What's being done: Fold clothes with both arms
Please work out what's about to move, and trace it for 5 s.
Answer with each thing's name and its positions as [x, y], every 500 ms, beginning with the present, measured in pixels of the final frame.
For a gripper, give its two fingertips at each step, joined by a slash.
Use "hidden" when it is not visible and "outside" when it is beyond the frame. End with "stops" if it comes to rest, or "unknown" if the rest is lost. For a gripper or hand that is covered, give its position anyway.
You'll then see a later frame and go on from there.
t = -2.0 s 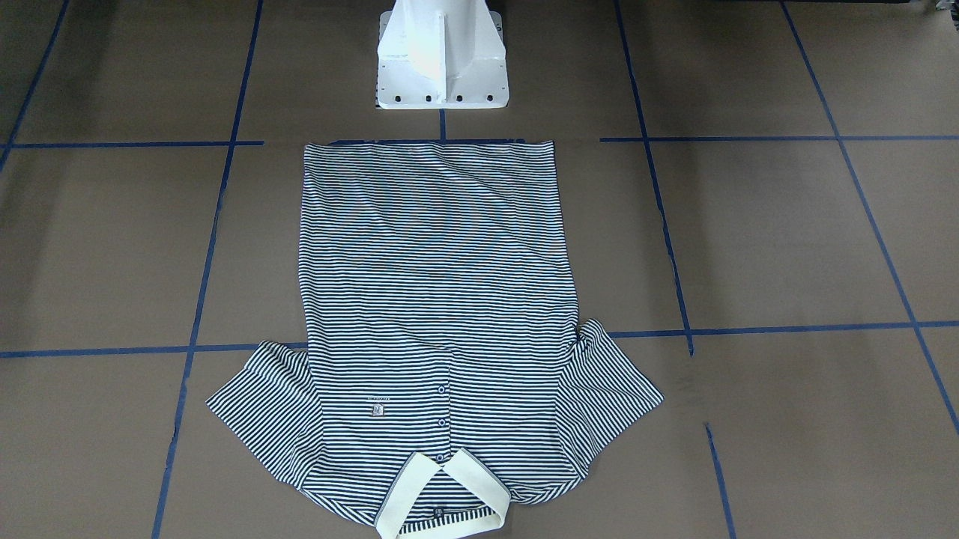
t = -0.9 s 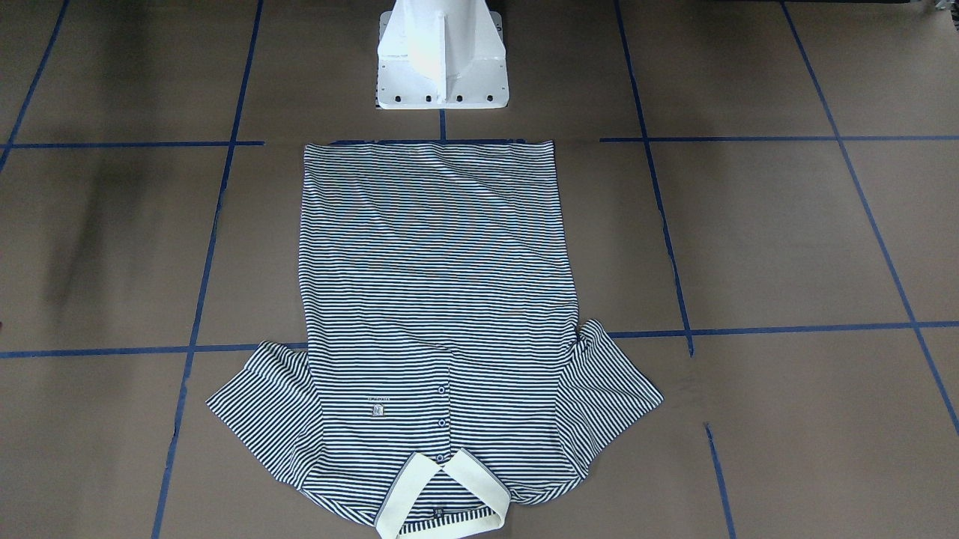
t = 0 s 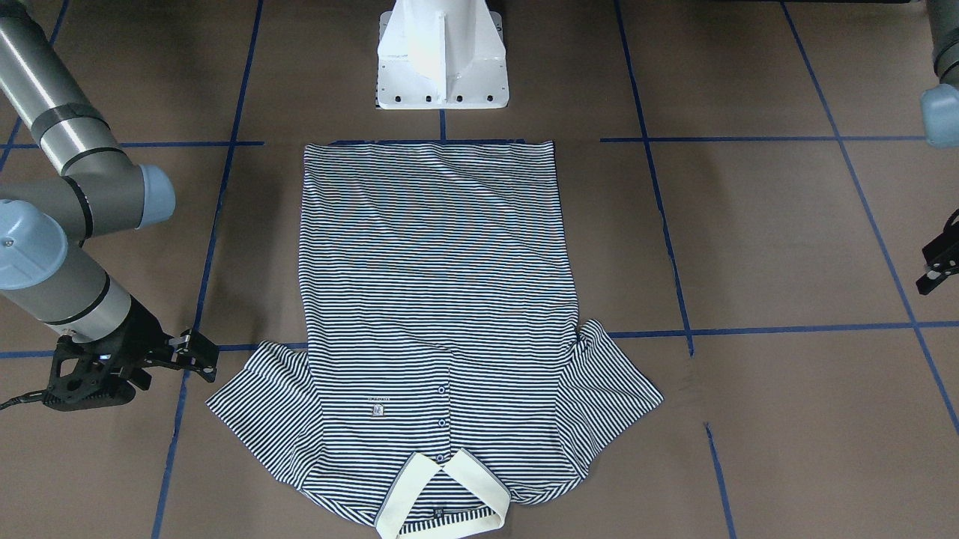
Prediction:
robot's left gripper: outside/[923, 290] [943, 325]/[875, 313] [940, 324]/[872, 312] [938, 319]/[870, 306] [939, 318]/[870, 304] [939, 318]/[870, 304] [941, 318]/[871, 304] [941, 318]/[872, 304] [938, 318]/[870, 306] [889, 327]/[824, 317] [724, 335]/[670, 343]
robot's right gripper: [211, 378]/[151, 386] [236, 391]/[176, 398] [243, 395]/[185, 401] [245, 395]/[192, 400] [238, 398]/[209, 402] [235, 404]/[234, 404] [272, 388]/[271, 389] [340, 393]/[339, 394] [370, 410]/[366, 411] [395, 402]/[350, 411] [378, 373]/[317, 379]

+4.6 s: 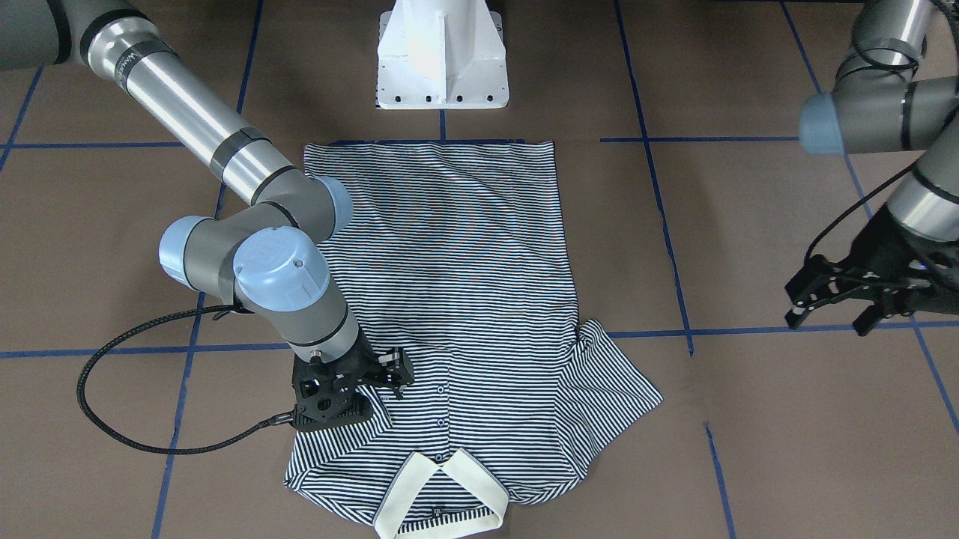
robot's left gripper: [855, 332]/[791, 324] [702, 340]/[650, 351] [679, 377]/[630, 393] [676, 390]/[627, 405] [676, 392]/[629, 405] [668, 397]/[632, 405] [646, 404]/[642, 405] [628, 401]/[627, 401] [567, 400]/[566, 401] [513, 412]/[512, 413] [514, 402]/[475, 411]
robot's right gripper: [397, 396]/[343, 406] [366, 367]/[303, 373] [310, 353]/[243, 363] [288, 352]/[222, 362] [285, 354]/[219, 363] [285, 354]/[218, 364] [284, 354]/[217, 364] [282, 354]/[215, 364] stops

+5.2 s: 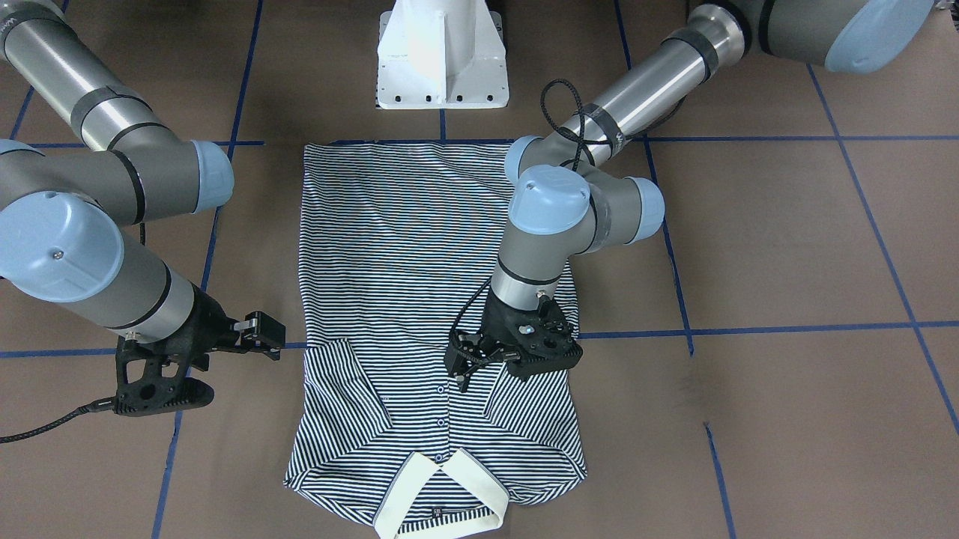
robot's left gripper: [517, 381]/[466, 389] [573, 286]/[516, 287] [618, 215]/[561, 211] [620, 202]/[562, 195] [615, 200]/[557, 192] [613, 199]/[554, 191] [611, 196]/[552, 187] [611, 196]/[552, 187] [615, 204]/[557, 198] [601, 196]/[552, 202] [571, 156]/[530, 171]
robot's right gripper: [276, 353]/[210, 364] [276, 292]/[214, 296] [303, 218]/[248, 216] [333, 168]/[285, 165] [332, 162]/[286, 158] [333, 158]/[287, 154] [333, 156]/[291, 152] [319, 153]/[313, 153] stops

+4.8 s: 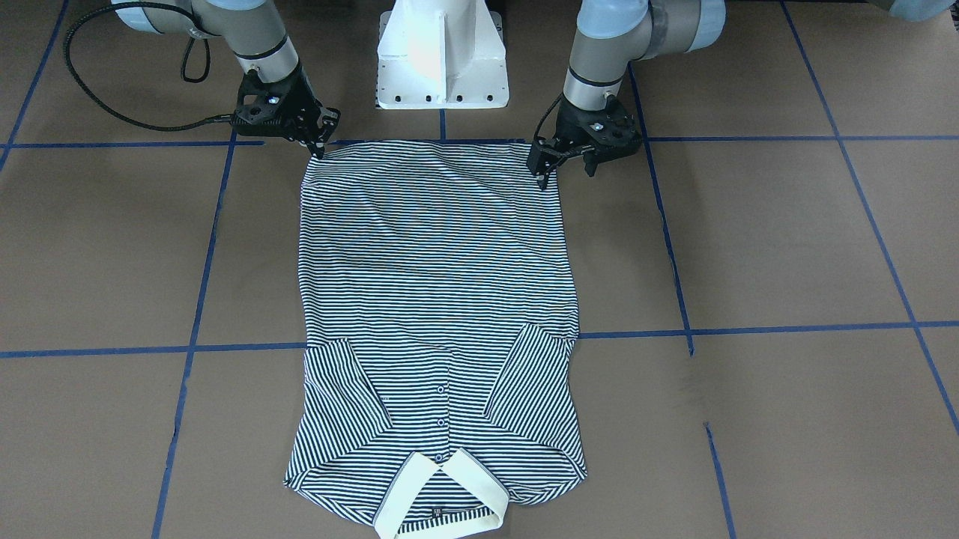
striped polo shirt with white collar: [437, 335] [437, 335] [437, 335] [437, 335] [438, 331] [438, 322] [439, 313] [441, 250] [444, 264] [447, 279] [450, 291]
robot's left gripper: [586, 176]/[542, 187] [566, 150]/[528, 165] [567, 147]/[531, 163] [563, 146]/[530, 160] [549, 152]/[538, 156] [542, 144]/[541, 144] [541, 109]/[540, 109] [527, 42]/[526, 42] [531, 46]/[530, 46] [562, 114]/[561, 114] [588, 212]/[587, 212]
robot's right gripper: [321, 155]/[320, 155] [321, 155]/[321, 155] [321, 156]/[320, 156] [321, 154]/[320, 154] [320, 154]/[319, 154] [320, 151]/[319, 151] [312, 113]/[311, 113] [302, 57]/[301, 57] [305, 80]/[304, 80] [297, 165]/[296, 165] [309, 268]/[308, 268]

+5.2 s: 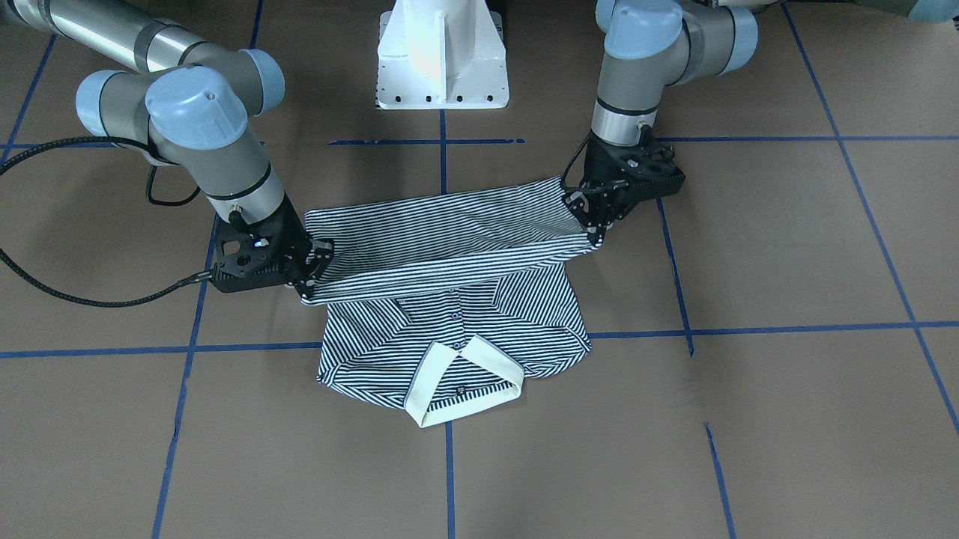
robot's left gripper: [595, 243]/[594, 243] [618, 300]/[617, 300] [614, 320]/[613, 321] [610, 326]/[609, 326] [606, 326]/[605, 327] [614, 322]/[587, 330] [613, 301]/[563, 313] [606, 293]/[555, 303] stops
robot's right gripper: [310, 295]/[309, 295] [314, 353]/[313, 353] [312, 378]/[310, 378] [313, 384]/[312, 384] [321, 379]/[318, 379] [335, 374]/[301, 378] [340, 327]/[285, 333] [339, 259]/[290, 259] [351, 245]/[303, 242] stops

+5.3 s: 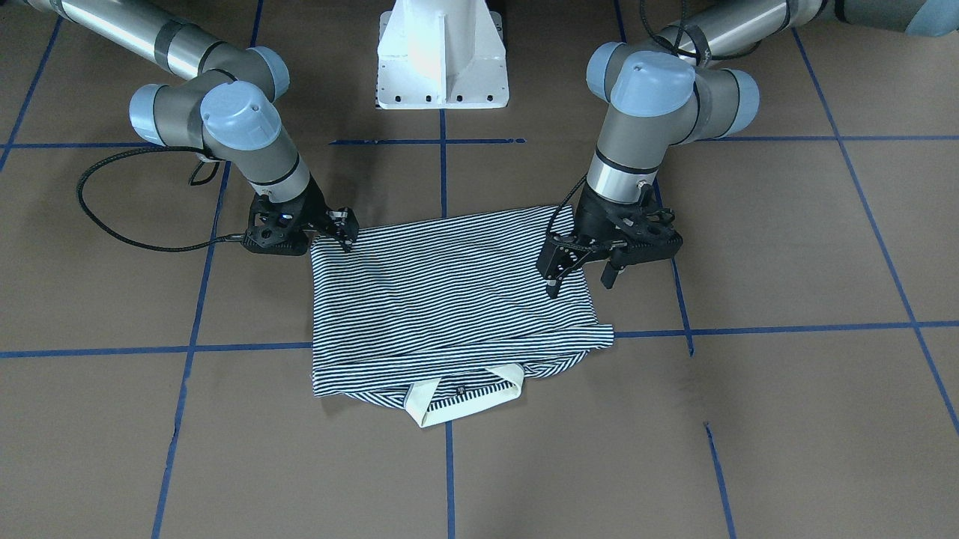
striped polo shirt with white collar: [453, 308] [443, 301] [433, 293] [393, 248] [380, 226] [367, 205] stops
robot's left gripper: [603, 287]/[552, 296] [602, 286]/[551, 294] [601, 286]/[550, 294] [599, 285]/[547, 292] [595, 282]/[543, 289] [580, 266]/[530, 273] [530, 189]/[489, 205] [513, 149]/[478, 170] [513, 152]/[479, 172] [514, 160]/[484, 179] [505, 170]/[493, 177]
robot's right gripper: [349, 249]/[307, 246] [332, 249]/[328, 249] [322, 233]/[320, 232] [297, 153]/[295, 153] [294, 104]/[292, 104] [317, 103]/[292, 102] [321, 148]/[271, 146] [325, 178]/[274, 174] stops

